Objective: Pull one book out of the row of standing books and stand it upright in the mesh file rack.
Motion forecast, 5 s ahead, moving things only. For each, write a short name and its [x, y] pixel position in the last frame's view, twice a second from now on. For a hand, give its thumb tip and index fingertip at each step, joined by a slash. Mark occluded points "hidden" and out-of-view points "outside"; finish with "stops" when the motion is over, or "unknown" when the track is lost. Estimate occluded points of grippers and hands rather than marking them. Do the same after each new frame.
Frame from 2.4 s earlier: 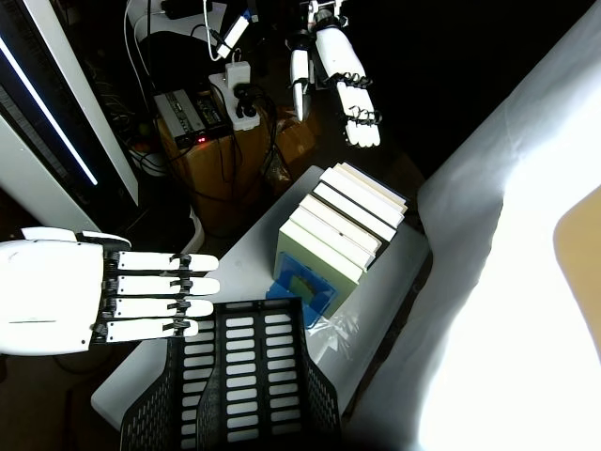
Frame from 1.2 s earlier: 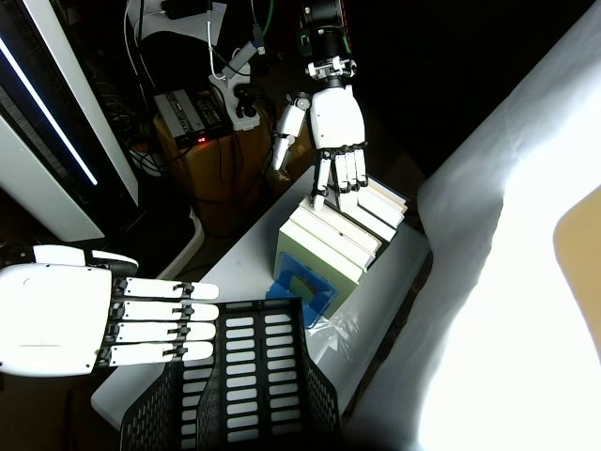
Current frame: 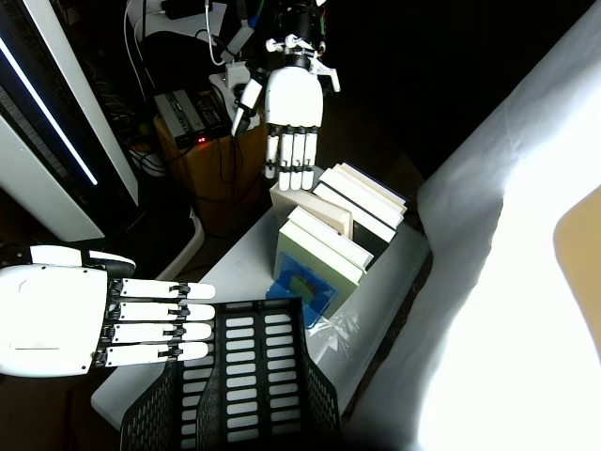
left white robot hand: [133, 265]/[213, 291] [133, 266]/[212, 293] [133, 268]/[211, 295] [132, 270]/[210, 297] stops
right white robot hand: [234, 134]/[269, 178] [240, 136]/[278, 181] [246, 142]/[284, 187] [248, 146]/[284, 190] [243, 137]/[279, 183] [238, 128]/[274, 176] [252, 130]/[287, 171] [258, 132]/[294, 172] [260, 133]/[298, 174] [253, 135]/[291, 179] [230, 140]/[266, 190]

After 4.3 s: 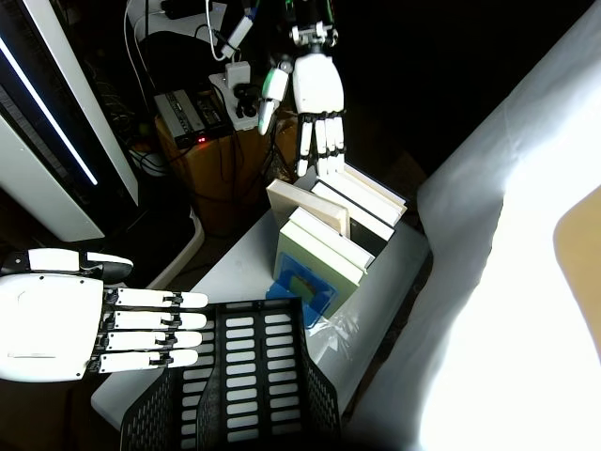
beige hardcover book: [308, 227] [308, 227] [306, 227] [301, 223] [297, 220] stops
left white robot hand: [131, 266]/[207, 300] [131, 267]/[207, 300] [131, 267]/[207, 300] [131, 267]/[207, 301] [131, 257]/[208, 287] [155, 228]/[226, 234] [203, 203]/[258, 185] [230, 198]/[278, 176] [249, 196]/[295, 172] [255, 198]/[304, 174] [259, 194]/[308, 169]
right white robot hand: [262, 133]/[300, 175] [239, 138]/[276, 185] [227, 140]/[262, 188] [219, 132]/[252, 180] [222, 114]/[260, 162] [263, 94]/[315, 134] [313, 87]/[371, 112] [339, 89]/[393, 104] [353, 97]/[406, 107] [356, 105]/[409, 117] [364, 100]/[417, 111]

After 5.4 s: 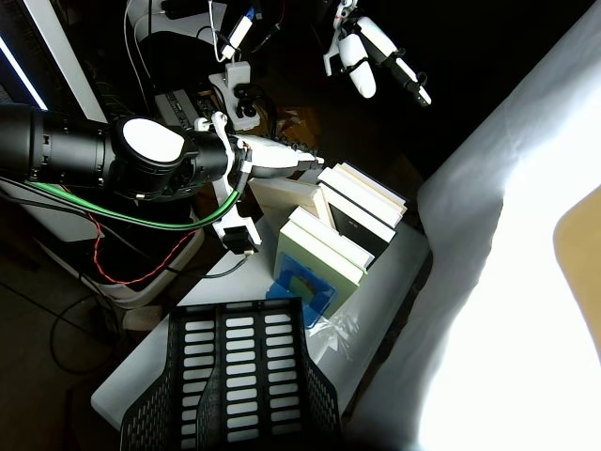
beige hardcover book: [297, 220] [297, 220] [297, 220] [296, 220] [295, 221] [291, 221] [291, 219] [293, 215] [300, 210] [308, 205] [317, 199]
left white robot hand: [263, 185]/[310, 160] [264, 184]/[312, 157] [263, 187]/[310, 160] [261, 193]/[307, 170] [259, 198]/[301, 181] [260, 201]/[289, 189] [260, 201]/[289, 188] [260, 198]/[292, 185] [266, 197]/[301, 179] [270, 190]/[311, 173] [276, 181]/[321, 167]
right white robot hand: [369, 96]/[424, 104] [377, 90]/[427, 102] [379, 84]/[431, 97] [379, 84]/[431, 97] [379, 84]/[431, 98] [380, 83]/[431, 96] [380, 82]/[433, 95] [378, 81]/[431, 96] [380, 80]/[433, 95] [382, 81]/[437, 97] [383, 82]/[440, 99]

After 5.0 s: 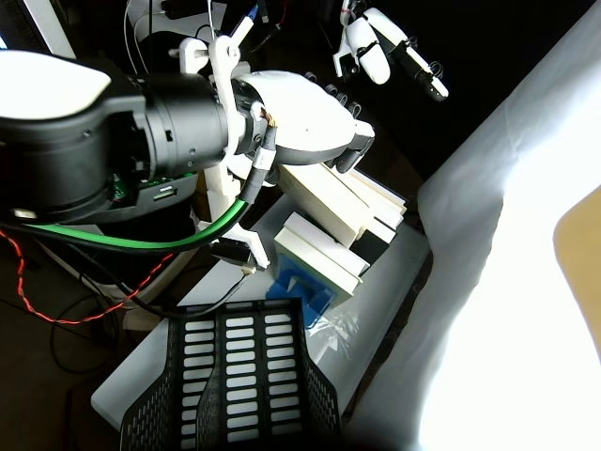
beige hardcover book: [317, 199] [325, 202] [337, 216] [282, 275] [233, 359] [254, 358] [277, 346] [277, 354] [282, 356] [266, 363] [269, 359]
left white robot hand: [276, 181]/[321, 167] [286, 176]/[334, 164] [286, 182]/[344, 158] [211, 226]/[312, 195] [159, 304]/[258, 307] [202, 306]/[275, 314] [243, 299]/[296, 303] [245, 312]/[295, 315] [248, 314]/[296, 317] [242, 317]/[286, 325] [243, 319]/[288, 322]
right white robot hand: [383, 82]/[440, 99] [383, 83]/[439, 101] [381, 85]/[439, 103] outside [368, 90]/[429, 110] [365, 79]/[427, 99] [362, 71]/[425, 90] [360, 69]/[424, 89] [358, 70]/[421, 89] [357, 68]/[420, 88] [357, 64]/[422, 84]

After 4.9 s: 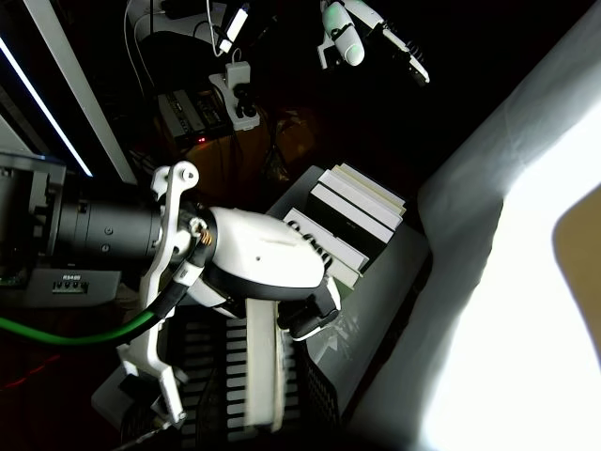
beige hardcover book: [265, 357] [278, 366] [271, 377] [265, 391] [256, 407] [248, 416] [245, 413] [242, 410] [239, 408] [236, 405] [233, 398]
left white robot hand: [240, 315]/[284, 319] [249, 334]/[300, 331] [243, 345]/[294, 346] [239, 362]/[277, 363] [231, 375]/[266, 379] [227, 381]/[262, 389] [225, 381]/[260, 388] [222, 384]/[258, 389] [219, 386]/[256, 390] [216, 387]/[254, 389] [213, 382]/[250, 385]

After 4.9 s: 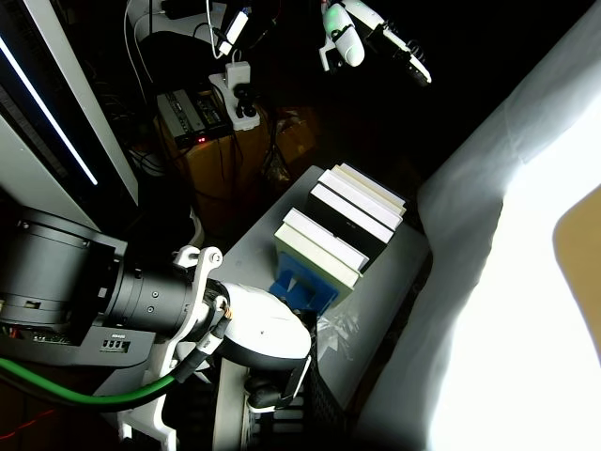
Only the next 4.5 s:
beige hardcover book: [234, 397] [230, 402] [236, 398] [243, 393] [246, 386] [239, 364] [268, 364] [279, 364] stops
left white robot hand: [214, 381]/[251, 383] [210, 387]/[248, 391] [216, 385]/[254, 387] [222, 382]/[261, 384] [226, 381]/[278, 376] [220, 381]/[342, 352] [221, 366]/[344, 330] [230, 353]/[337, 315] [219, 306]/[319, 266] [195, 235]/[326, 231]
right white robot hand: [357, 65]/[424, 85] [357, 66]/[424, 85] [358, 65]/[425, 84] [358, 64]/[426, 84] [359, 64]/[427, 83] [360, 64]/[428, 83] [359, 63]/[428, 83] [359, 64]/[428, 83] [350, 70]/[420, 91] [340, 82]/[409, 105]

